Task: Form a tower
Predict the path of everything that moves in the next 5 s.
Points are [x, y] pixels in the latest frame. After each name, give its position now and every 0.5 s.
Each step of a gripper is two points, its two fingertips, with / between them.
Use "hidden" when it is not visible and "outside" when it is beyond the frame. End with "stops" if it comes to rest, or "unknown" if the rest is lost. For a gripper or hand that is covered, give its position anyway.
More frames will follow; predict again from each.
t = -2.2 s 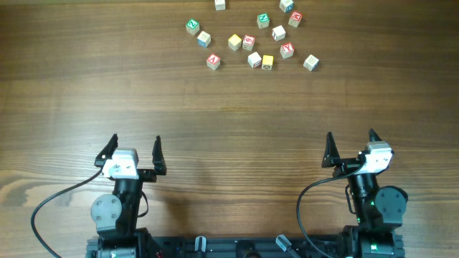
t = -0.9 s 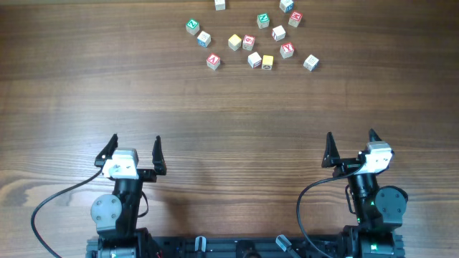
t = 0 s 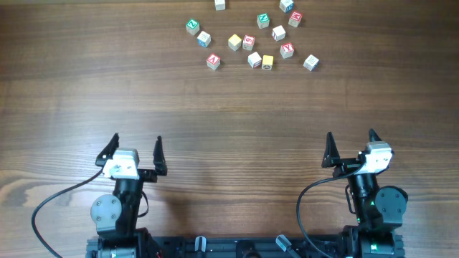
red letter A block: [213, 62] [213, 62] [213, 62] [213, 62] [213, 62] hidden hidden hidden hidden hidden [239, 105]
robot's left gripper: [119, 135]/[158, 138] [117, 126]/[156, 130] [136, 54]/[165, 59] [156, 69]/[177, 59] [203, 50]/[233, 58] [208, 61]/[218, 64] [207, 81]/[212, 81] [236, 128]/[240, 129] [242, 111]/[248, 112] [231, 109]/[248, 111] [179, 59]/[207, 56]
robot's right gripper: [330, 134]/[369, 130] [330, 134]/[369, 130] [330, 134]/[369, 130] [330, 134]/[369, 130] [330, 134]/[369, 130] [330, 134]/[369, 130] [330, 134]/[369, 130] [331, 134]/[369, 130] [338, 129]/[361, 135] [315, 141]/[334, 153] [325, 105]/[355, 116]

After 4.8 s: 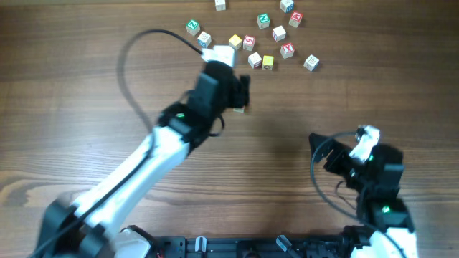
yellow-topped block: [268, 62] [268, 62] [269, 64] [272, 67] [274, 68] hidden hidden hidden hidden hidden [240, 100]
robot's left gripper: [223, 75]/[247, 77] [125, 88]/[156, 75] [112, 91]/[144, 74] [118, 94]/[149, 77] [118, 98]/[149, 81] [95, 100]/[128, 80] stops
robot's right gripper: [313, 135]/[336, 145] [308, 52]/[336, 62] [261, 52]/[287, 59] [263, 56]/[278, 65] [279, 67]/[287, 69] [244, 85]/[253, 86] [240, 100]/[249, 102] [238, 98]/[248, 101] [236, 97]/[246, 100] [225, 97]/[257, 103] [247, 40]/[279, 42]

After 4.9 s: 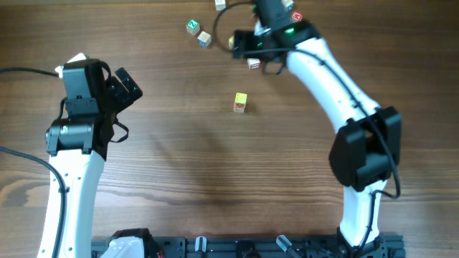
white block with red letter I: [253, 62] hidden hidden hidden [290, 95] [290, 95] [288, 89] hidden hidden hidden hidden
robot's left gripper: [93, 101]/[126, 80] [93, 101]/[126, 79] [93, 102]/[127, 81] [94, 108]/[128, 87] [95, 109]/[128, 87] [95, 109]/[128, 88] [95, 110]/[129, 89] stops
robot's right gripper: [238, 45]/[270, 47] [237, 65]/[264, 60] [250, 67]/[258, 66] [270, 101]/[279, 100] [276, 91]/[299, 89] [279, 97]/[301, 89] [282, 85]/[287, 84] [280, 26]/[288, 25] [283, 53]/[294, 53] [257, 53]/[267, 54] [219, 72]/[228, 71]

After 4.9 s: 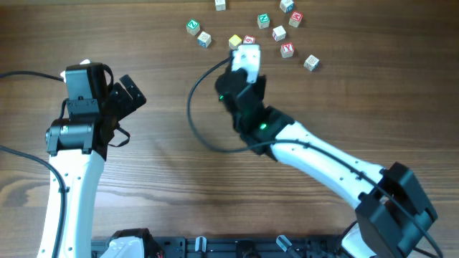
white block with red letter I: hidden hidden [249, 95] [241, 95] [242, 92] [241, 91] [243, 91] [243, 93] stops
robot's right gripper: [231, 64]/[240, 63] [226, 91]/[237, 91] [246, 86]/[255, 85] [238, 89]/[247, 87] [236, 87]/[245, 85] [236, 87]/[244, 85] [237, 88]/[245, 86] [237, 88]/[247, 86] [231, 87]/[251, 83] [223, 85]/[261, 75] [288, 116]/[325, 126]

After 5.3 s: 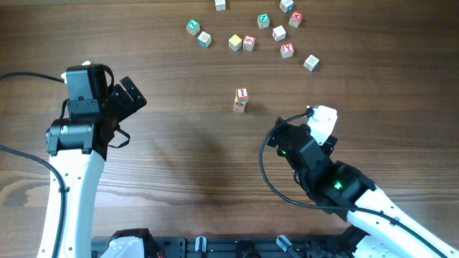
robot's left gripper: [99, 111]/[133, 90] [99, 108]/[132, 87] [112, 102]/[147, 87] [117, 64]/[159, 60] [158, 48]/[197, 51] [192, 46]/[229, 54] [193, 44]/[230, 55] [198, 52]/[232, 61] [222, 73]/[253, 83] [232, 88]/[263, 94] [231, 95]/[262, 99]
robot's right gripper: [278, 121]/[313, 132] [270, 133]/[305, 139] [270, 133]/[305, 139] [270, 133]/[305, 139] [278, 125]/[312, 134] [322, 125]/[352, 143] [311, 129]/[342, 147] [292, 121]/[321, 137] [308, 135]/[337, 152] [321, 132]/[346, 151] [320, 133]/[346, 151]

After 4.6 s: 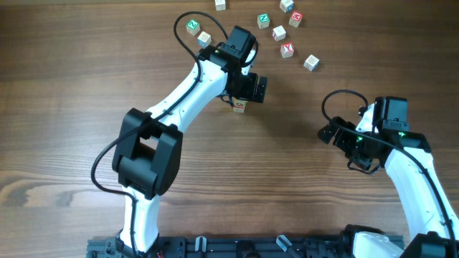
robot's left gripper: [232, 92]/[263, 96] [231, 98]/[261, 102] [232, 102]/[255, 105] [235, 105]/[248, 107] [236, 105]/[246, 107] [226, 100]/[254, 105] [235, 99]/[252, 102] [238, 99]/[247, 101] [230, 98]/[254, 102] [228, 101]/[254, 106] [237, 104]/[255, 108]

